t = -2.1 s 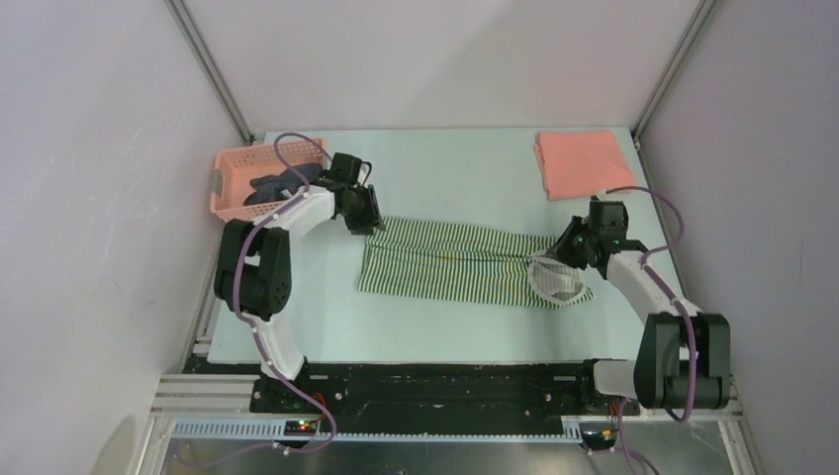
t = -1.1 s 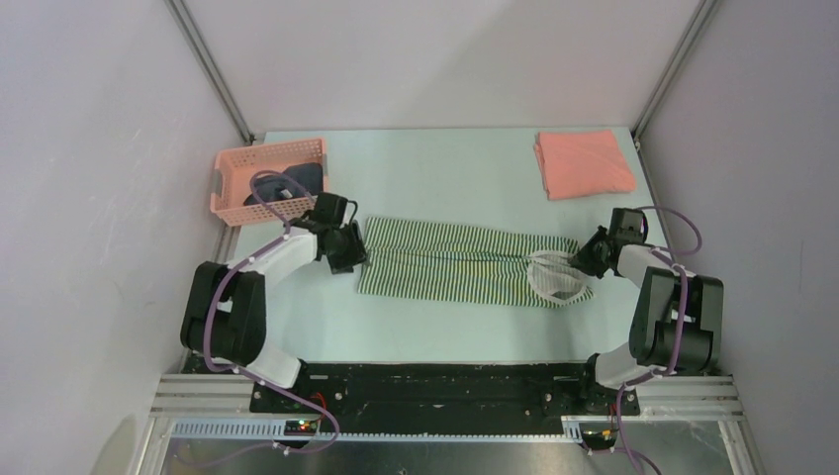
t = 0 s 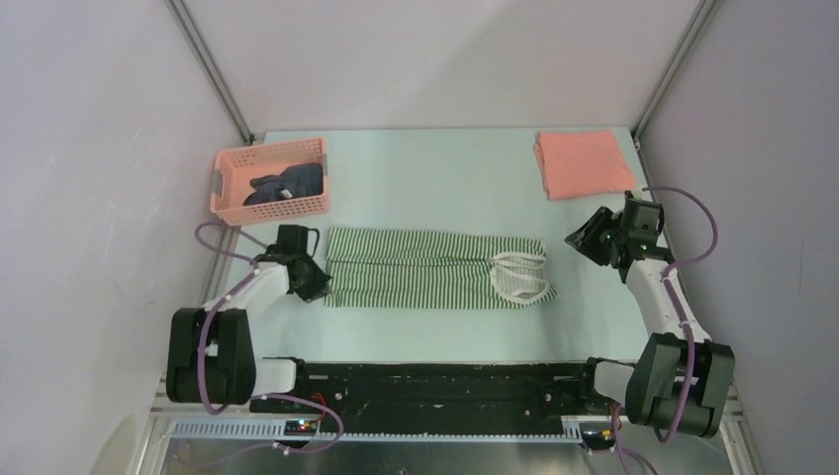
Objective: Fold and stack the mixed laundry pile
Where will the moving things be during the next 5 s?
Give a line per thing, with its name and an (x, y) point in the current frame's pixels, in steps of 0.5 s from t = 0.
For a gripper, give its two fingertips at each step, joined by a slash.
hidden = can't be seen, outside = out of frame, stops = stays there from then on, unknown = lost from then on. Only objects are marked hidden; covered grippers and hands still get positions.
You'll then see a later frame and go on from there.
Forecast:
green and white striped top: (437, 269) (414, 276) (414, 276) (416, 271) (423, 257) (429, 243) (435, 235) (433, 235) (431, 236) (431, 236) (437, 245)
robot's left gripper: (325, 292)/(325, 292) (294, 298)/(299, 291) (284, 275)/(298, 260) (294, 266)/(309, 253) (306, 268)/(321, 256) (313, 264)/(329, 252) (323, 265)/(341, 255) (329, 260)/(347, 251) (306, 245)/(325, 235) stops
robot's right gripper: (567, 239)/(576, 246) (527, 253)/(539, 261) (514, 247)/(522, 252) (516, 227)/(516, 227) (507, 213)/(507, 213) (504, 176)/(504, 176) (501, 158)/(511, 163) (501, 181)/(515, 190) (411, 265)/(423, 274) (375, 298)/(385, 308) (372, 306)/(372, 306)

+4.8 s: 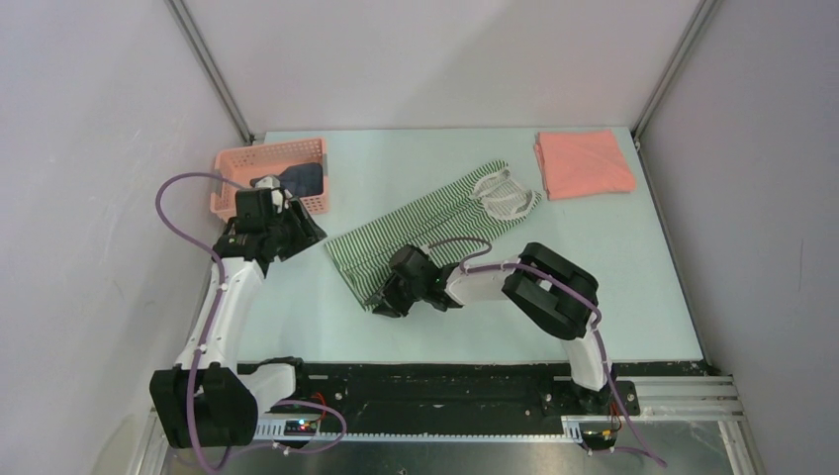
green and white striped top: (431, 236) (444, 256) (458, 273) (462, 276) (464, 278) (464, 278) (467, 266) (469, 250) (470, 240) stops
robot's left gripper: (305, 245)/(323, 234) (313, 246)/(331, 236) (371, 308)/(390, 305) (385, 342)/(401, 339) (393, 351)/(404, 349) (406, 355)/(406, 355) (418, 324)/(418, 324) (432, 268)/(432, 268) (438, 238)/(438, 238) (430, 236)/(436, 234) (432, 227)/(436, 226)
robot's right gripper: (368, 303)/(374, 309) (388, 315)/(388, 315) (480, 372)/(480, 372) (498, 376)/(498, 376) (500, 375)/(500, 375) (501, 374)/(501, 374) (502, 342)/(502, 342) (509, 295)/(509, 295) (511, 254)/(511, 254) (509, 249)/(515, 250) (505, 247)/(509, 248)

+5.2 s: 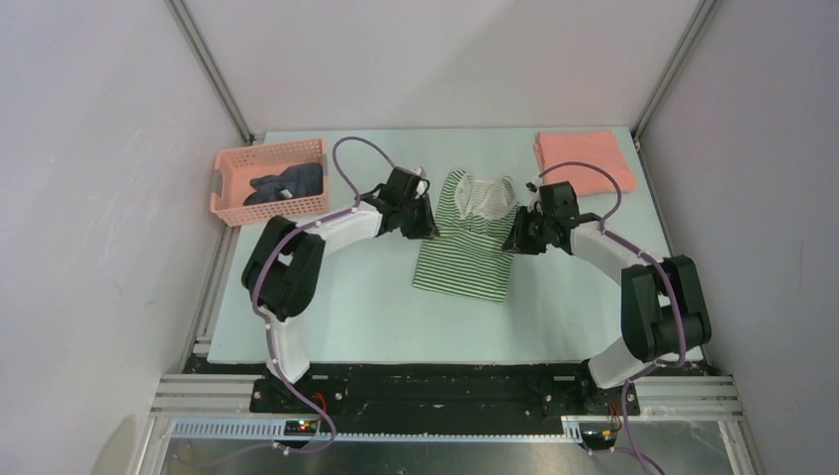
green and white striped top: (468, 237) (468, 237) (468, 237) (468, 237) (469, 237) (469, 237) (469, 239) (467, 241) (467, 246) (471, 252) (473, 254)
robot's left gripper: (434, 235)/(437, 234) (435, 223)/(442, 221) (411, 236)/(423, 233) (402, 270)/(414, 268) (407, 287)/(418, 285) (415, 287)/(419, 285) (418, 288)/(418, 288) (420, 299)/(420, 299) (419, 301)/(419, 301) (420, 298)/(420, 298) (422, 295)/(422, 295)
robot's right gripper: (504, 248)/(508, 249) (505, 235)/(510, 237) (501, 251)/(519, 257) (493, 286)/(508, 292) (493, 297)/(501, 301) (497, 297)/(505, 300) (506, 303)/(506, 303) (508, 307)/(516, 310) (501, 302)/(509, 305) (511, 308)/(511, 308) (520, 310)/(520, 310)

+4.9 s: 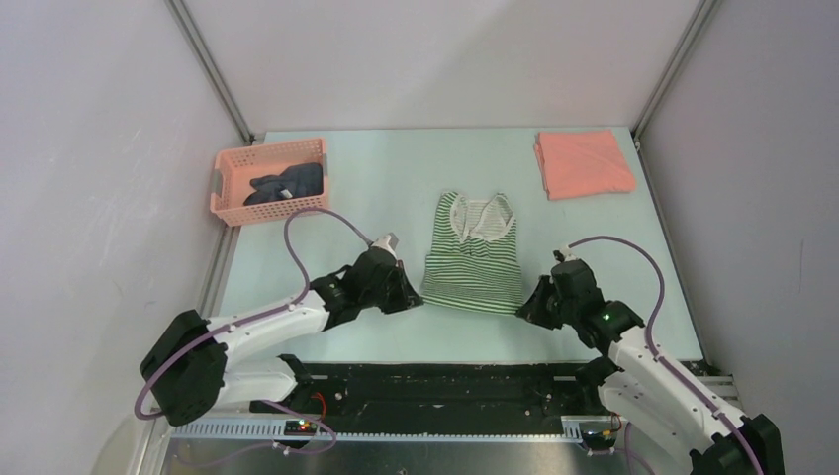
green and white striped top: (473, 256) (475, 236) (476, 216) (474, 213) (474, 214) (474, 216) (475, 217) (473, 217) (471, 215) (502, 194) (543, 176)
robot's left gripper: (421, 299)/(421, 299) (428, 229)/(428, 229) (442, 175)/(442, 175) (428, 176)/(438, 171) (426, 212)/(436, 209) (426, 223)/(435, 220) (423, 228)/(431, 226) (420, 231)/(428, 228) (415, 205)/(425, 202) (386, 212)/(400, 211) (381, 226)/(397, 226)
robot's right gripper: (519, 313)/(519, 313) (523, 244)/(523, 244) (519, 193)/(519, 193) (512, 186)/(521, 191) (516, 225)/(523, 230) (514, 240)/(514, 240) (511, 237)/(518, 243) (503, 227)/(517, 239) (500, 227)/(502, 228) (520, 180)/(520, 180) (569, 159)/(569, 159)

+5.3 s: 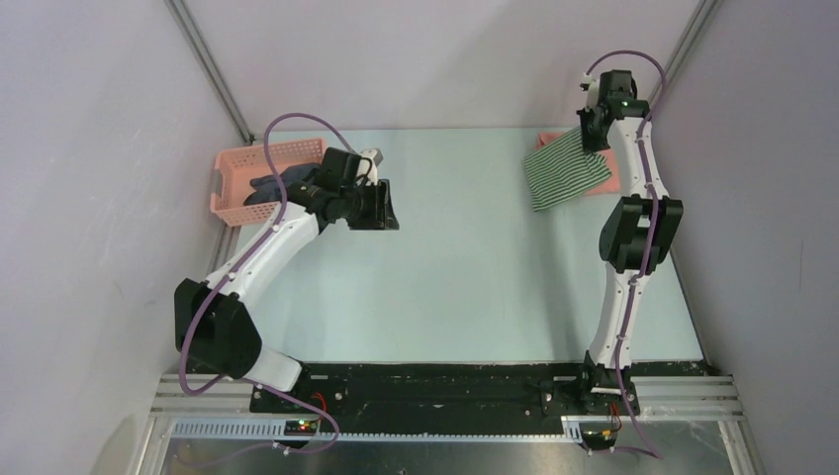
green and white striped top: (566, 169) (575, 168) (583, 170) (590, 167) stops
dark blue-grey garment: (287, 184) (287, 184) (287, 184) (287, 184) (287, 184) (287, 184) (287, 184) (287, 184) (286, 181) (328, 192) (417, 243)
robot's left gripper: (381, 226)/(397, 226) (379, 225)/(395, 225) (376, 225)/(392, 225) (372, 224)/(389, 224) (352, 215)/(374, 214) (330, 209)/(356, 206) (276, 202)/(306, 189) (259, 185)/(279, 172) (281, 177)/(281, 177) (320, 84)/(320, 84) (398, 159)/(398, 159)
robot's right gripper: (589, 151)/(589, 151) (609, 153)/(609, 153) (611, 161)/(611, 161) (620, 159)/(624, 160) (618, 152)/(631, 157) (625, 164)/(626, 165) (625, 152)/(637, 159) (596, 138)/(615, 148) (581, 148)/(600, 156) (579, 156)/(599, 165) (574, 173)/(593, 182)

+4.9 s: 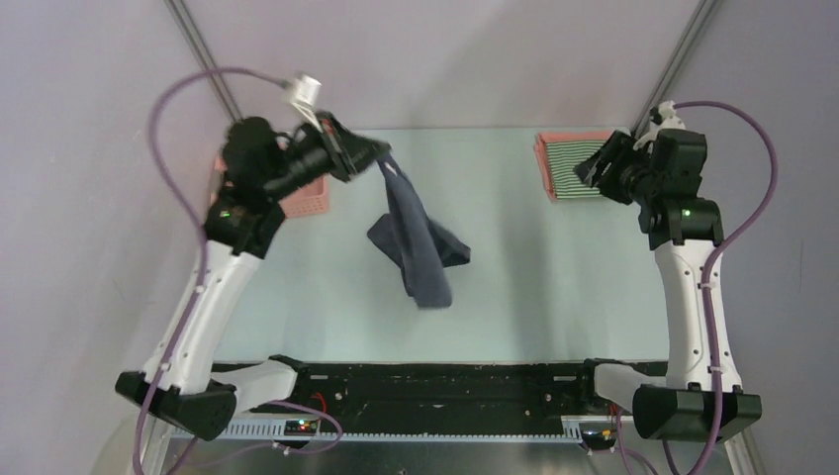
dark blue-grey garment: (417, 240) (419, 270) (429, 266) (439, 261) (456, 257) (475, 258) (476, 270) (481, 276) (484, 281) stops
robot's left gripper: (391, 143)/(391, 143) (392, 254)/(392, 254) (385, 243)/(385, 243) (385, 241)/(385, 241) (375, 223)/(375, 223) (375, 233)/(375, 233) (426, 267)/(426, 267) (408, 253)/(423, 251) (358, 305)/(372, 301) (354, 322)/(367, 318) (358, 317)/(367, 314)
robot's right gripper: (577, 168)/(597, 178) (509, 258)/(527, 262) (471, 255)/(488, 262) (476, 251)/(476, 251) (541, 209)/(541, 209) (543, 191)/(543, 191) (584, 224)/(597, 231) (498, 256)/(509, 255) (450, 339)/(460, 331) (454, 337)/(461, 333) (446, 333)/(455, 327)

